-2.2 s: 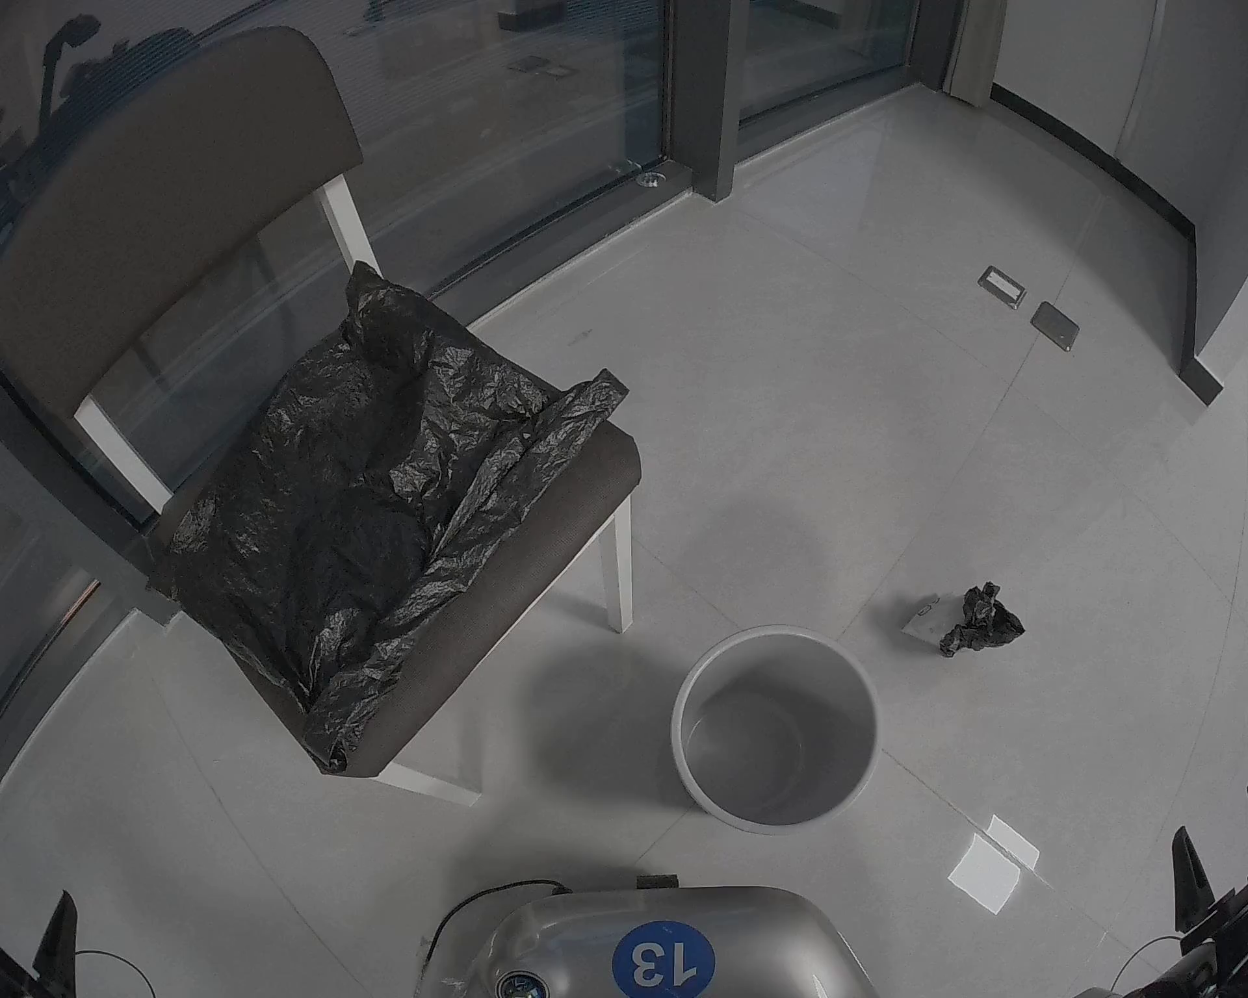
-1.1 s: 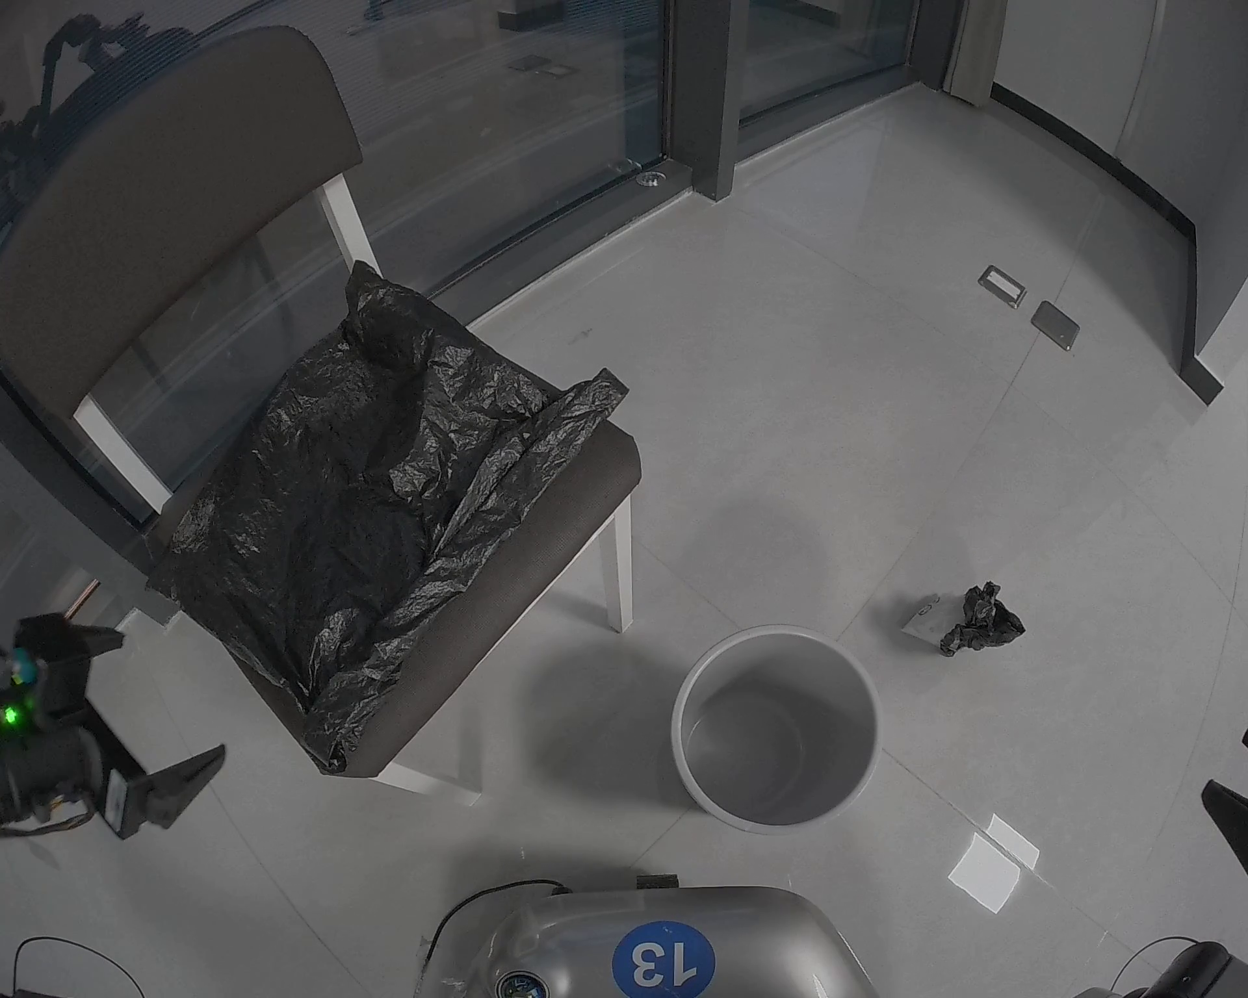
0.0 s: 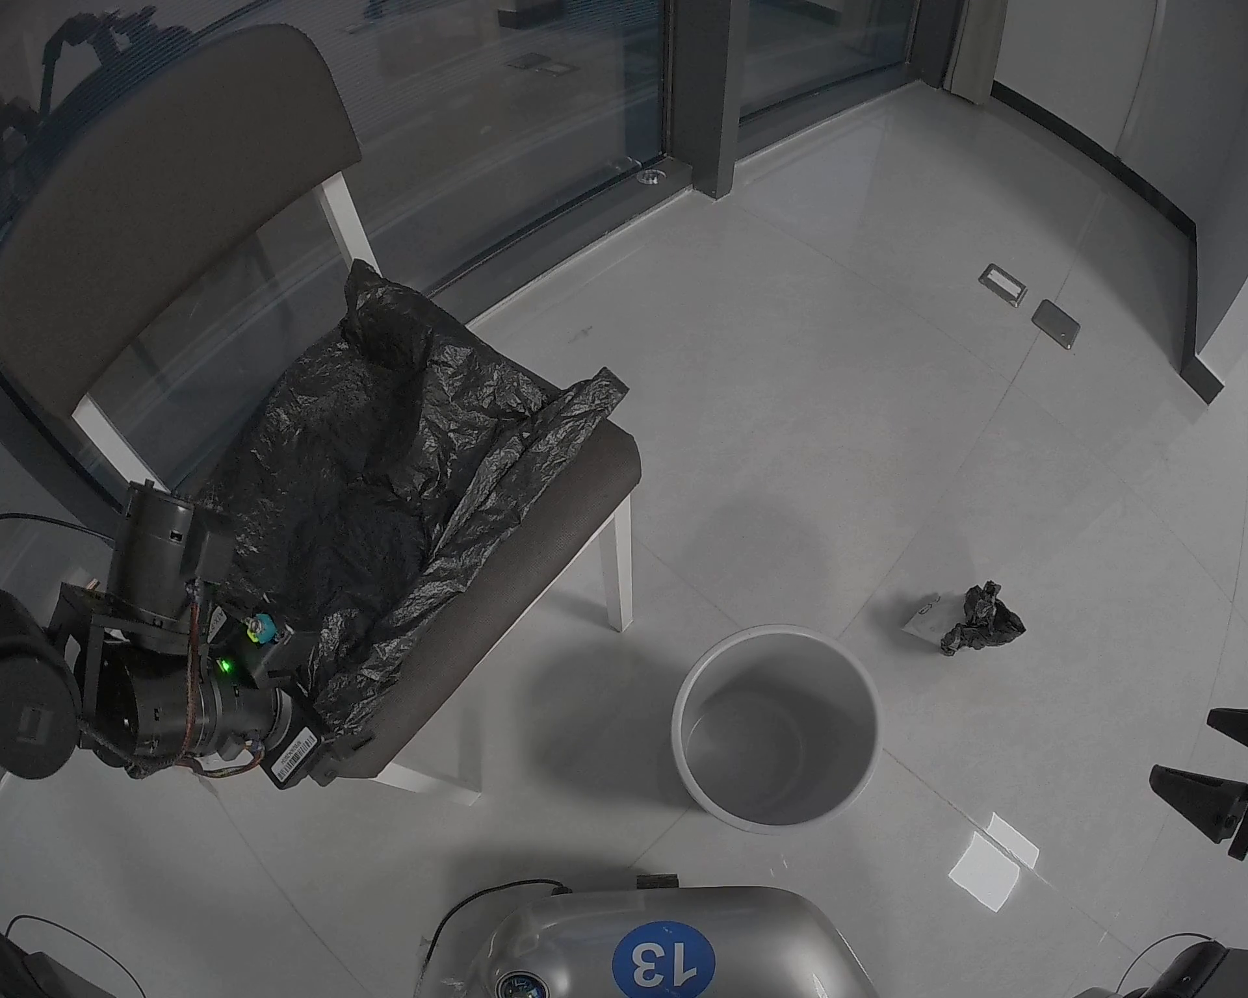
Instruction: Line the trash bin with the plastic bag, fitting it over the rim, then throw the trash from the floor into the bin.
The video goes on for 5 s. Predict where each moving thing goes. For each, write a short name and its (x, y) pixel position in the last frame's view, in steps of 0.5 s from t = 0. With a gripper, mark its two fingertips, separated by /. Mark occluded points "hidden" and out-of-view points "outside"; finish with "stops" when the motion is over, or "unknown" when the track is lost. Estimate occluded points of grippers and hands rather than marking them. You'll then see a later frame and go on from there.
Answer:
black plastic bag: (367, 495) (376, 485) (385, 476) (394, 466) (455, 439) (568, 391) (649, 391) (672, 383) (665, 369) (674, 338) (687, 303)
robot's left gripper: (293, 645)/(371, 746) (289, 639)/(363, 737) (319, 683)/(328, 694) (347, 650)/(350, 654) (417, 507)/(421, 512) (563, 314)/(569, 320) (637, 243)/(644, 250) (653, 241)/(660, 247) (612, 185)/(619, 189) (631, 98)/(639, 102) (690, 67)/(698, 72)
robot's right gripper: (1157, 768)/(1212, 718) (1159, 766)/(1213, 716) (1163, 751)/(1216, 702) (1137, 700)/(1195, 643) (1041, 646)/(1108, 588) (998, 644)/(1068, 576) (946, 614)/(1018, 537) (855, 687)/(928, 584) (826, 760)/(896, 643) (792, 725)/(866, 615) (729, 630)/(811, 540)

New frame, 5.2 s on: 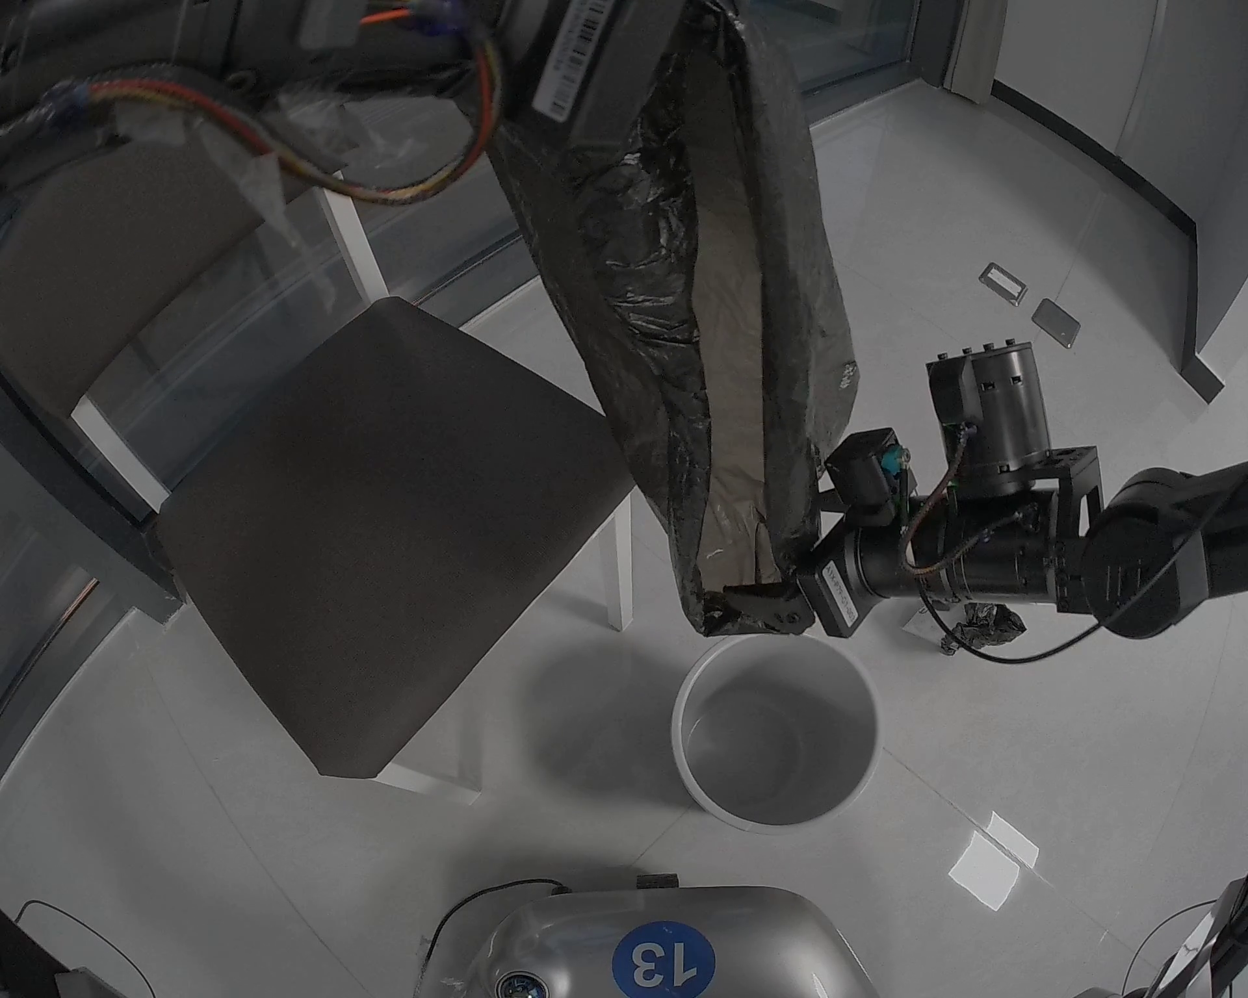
black plastic bag: (692, 289) (682, 254) (675, 278) (814, 447) (909, 666) (862, 751) (800, 755) (798, 759) (827, 763) (856, 767) (862, 782)
robot's left gripper: (711, 50)/(720, 54) (719, 44)/(728, 48) (738, 90)/(748, 95) (814, 257)/(824, 260) (781, 637)/(787, 641) (721, 710)/(727, 714) (642, 706)/(648, 711) (754, 704)/(759, 708) (823, 674)/(827, 676) (877, 685)/(881, 686) (844, 749)/(848, 749)
robot's right gripper: (731, 593)/(812, 511) (750, 516)/(805, 470) (780, 495)/(784, 492) (933, 623)/(936, 619) (1005, 805)/(1008, 800) (968, 833)/(970, 829) (897, 829)/(900, 825) (920, 857)/(923, 854) (966, 845)/(969, 842) (1002, 839)/(1005, 837) (1019, 825)/(1021, 822)

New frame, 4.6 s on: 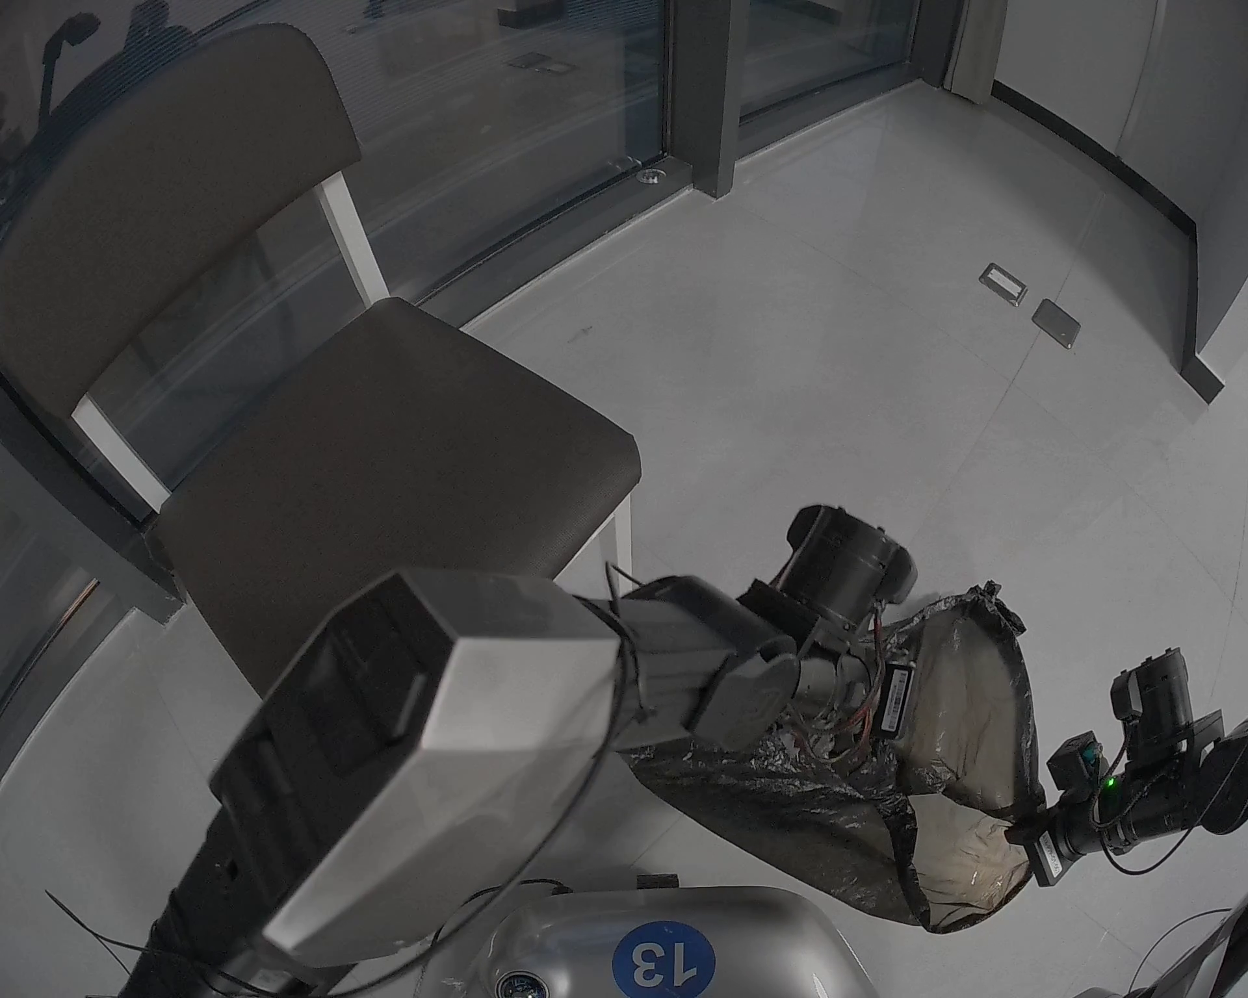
black plastic bag: (862, 768) (860, 777) (850, 755) (851, 757) (857, 789) (839, 813) (815, 834) (802, 841) (834, 787) (866, 734) (895, 694)
robot's left gripper: (874, 712)/(879, 713) (835, 737)/(839, 737) (856, 677)/(860, 677) (858, 685)/(862, 685) (816, 802)/(821, 802) (766, 841)/(770, 842) (570, 935)/(574, 937) (623, 846)/(628, 848) (837, 596)/(843, 597) (835, 628)/(841, 629) (812, 700)/(817, 700)
robot's right gripper: (1011, 838)/(1014, 835) (1016, 821)/(1020, 818) (1009, 823)/(1012, 820) (1005, 819)/(1008, 816) (1004, 813)/(1007, 810) (1006, 823)/(1009, 820) (1003, 843)/(1006, 840) (999, 854)/(1002, 851) (998, 857)/(1001, 854) (1001, 830)/(1004, 826) (1015, 824)/(1018, 820)

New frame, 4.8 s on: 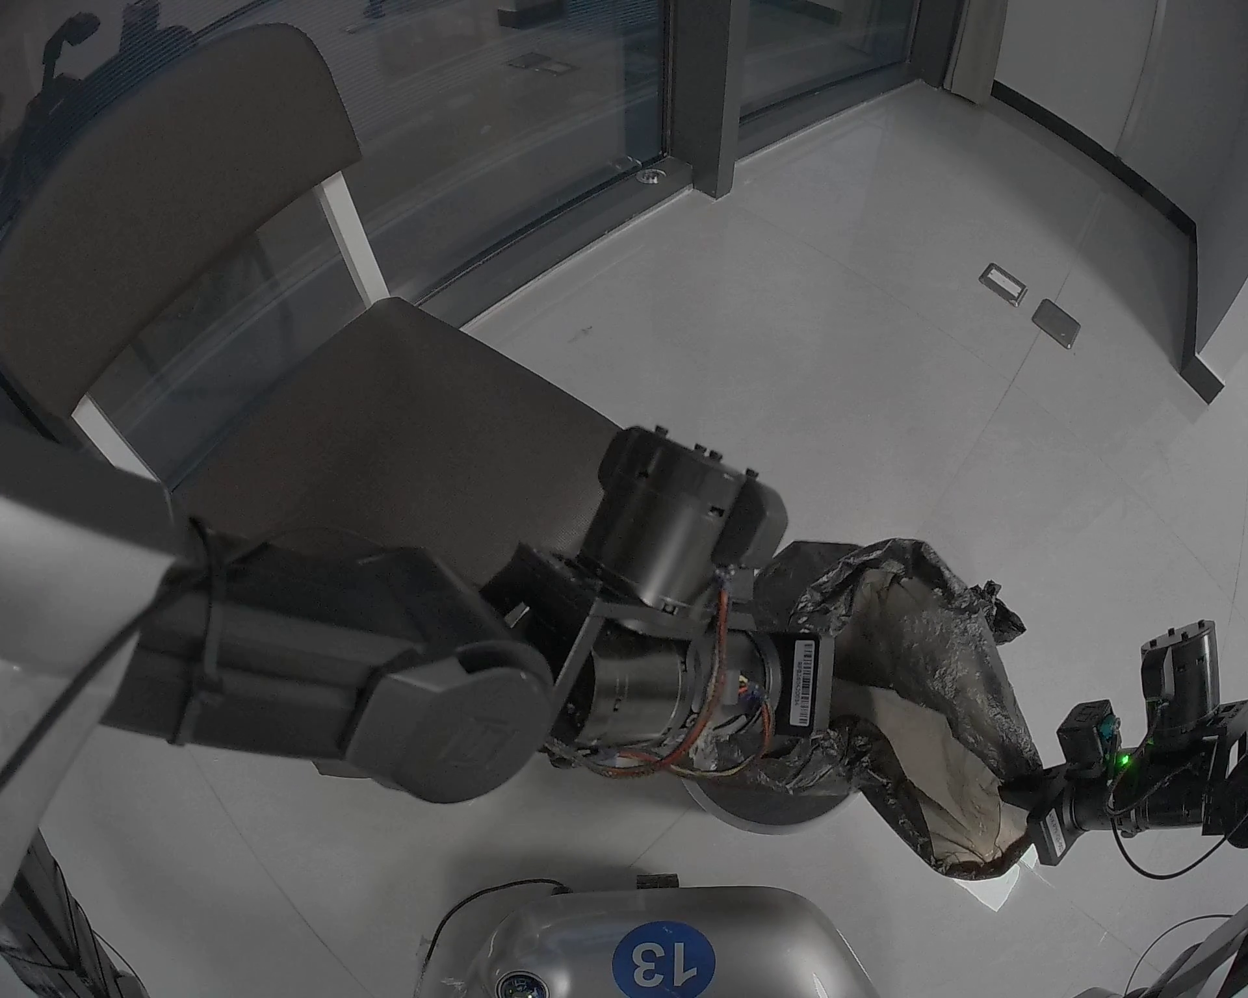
black plastic bag: (885, 702) (910, 681) (934, 661) (913, 672) (849, 692) (819, 705) (819, 713) (816, 708) (809, 722) (801, 735) (784, 745)
robot's left gripper: (806, 690)/(812, 690) (820, 688)/(825, 688) (852, 626)/(857, 626) (831, 665)/(836, 665) (750, 703)/(755, 703) (716, 718)/(721, 718) (763, 699)/(768, 700) (773, 688)/(778, 688) (758, 702)/(763, 702) (745, 757)/(750, 758) (735, 755)/(740, 755)
robot's right gripper: (1004, 795)/(1007, 792) (1069, 779)/(1072, 776) (1124, 684)/(1126, 680) (1084, 723)/(1086, 719) (952, 761)/(954, 756) (858, 802)/(861, 797) (899, 828)/(901, 824) (909, 769)/(912, 766) (913, 755)/(916, 753) (855, 822)/(858, 819) (806, 849)/(809, 846)

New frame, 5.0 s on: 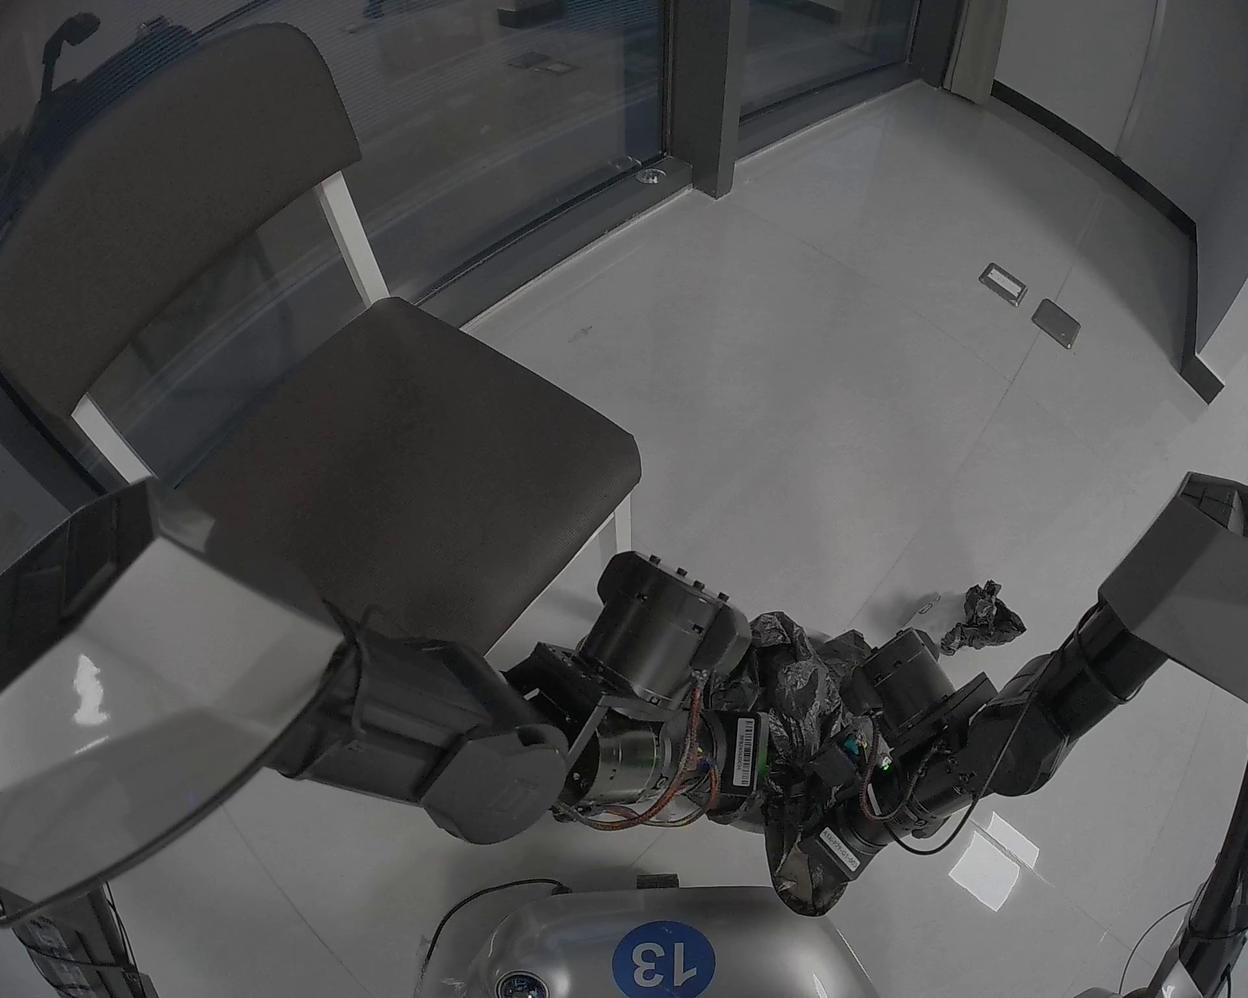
black plastic bag: (784, 745) (766, 750) (776, 740) (780, 734) (767, 742) (778, 728) (790, 715) (807, 704) (838, 707) (823, 715) (782, 721)
robot's left gripper: (735, 755)/(740, 755) (746, 749)/(751, 749) (759, 743)/(764, 743) (776, 740)/(781, 741) (775, 729)/(780, 729) (815, 712)/(820, 713) (785, 737)/(790, 737) (776, 721)/(781, 720) (846, 701)/(851, 700) (800, 729)/(804, 729) (767, 728)/(771, 727)
robot's right gripper: (806, 849)/(809, 846) (741, 852)/(744, 849) (754, 820)/(757, 818) (765, 814)/(769, 813) (694, 823)/(698, 822) (750, 778)/(754, 777) (879, 725)/(882, 724) (908, 705)/(911, 704) (967, 700)/(970, 699) (913, 681)/(916, 680) (857, 705)/(861, 704)

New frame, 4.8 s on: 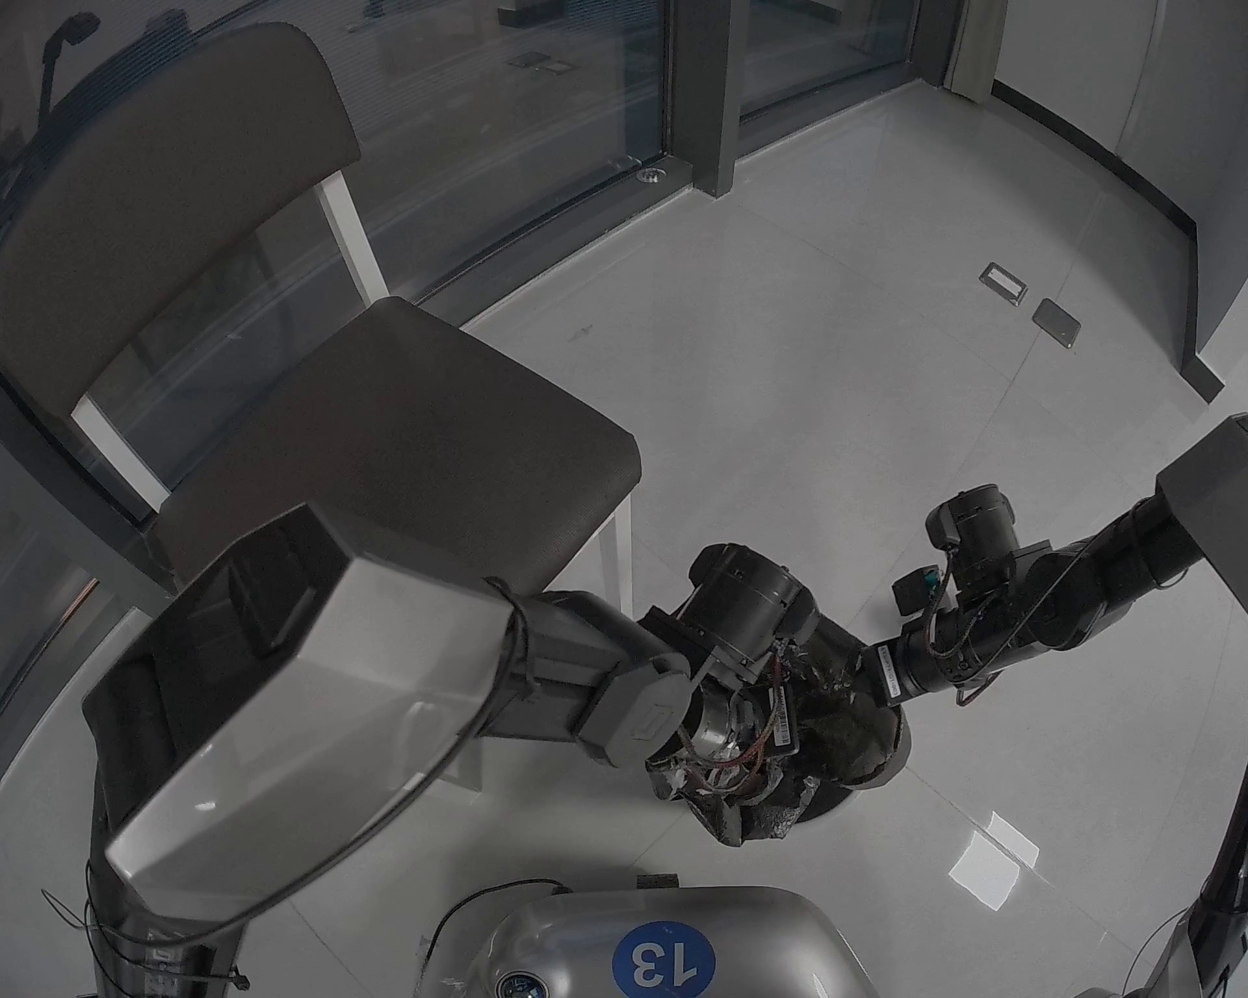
black plastic bag: (784, 723) (779, 719) (773, 714) (768, 709) (802, 705) (819, 699) (811, 694) (803, 693) (796, 701) (789, 708) (783, 712)
robot's left gripper: (753, 742)/(757, 741) (819, 709)/(824, 708) (805, 732)/(809, 730) (715, 716)/(719, 715) (772, 686)/(776, 685) (764, 718)/(768, 716) (725, 708)/(729, 707) (730, 701)/(734, 699) (736, 716)/(740, 714) (738, 729)/(743, 728) (743, 728)/(747, 727)
robot's right gripper: (856, 690)/(859, 689) (920, 705)/(924, 705) (933, 687)/(936, 686) (847, 695)/(850, 694) (933, 698)/(936, 697) (927, 677)/(930, 676) (905, 673)/(908, 672) (930, 656)/(933, 656) (889, 635)/(954, 630) (850, 725)/(915, 696) (825, 766)/(880, 711)

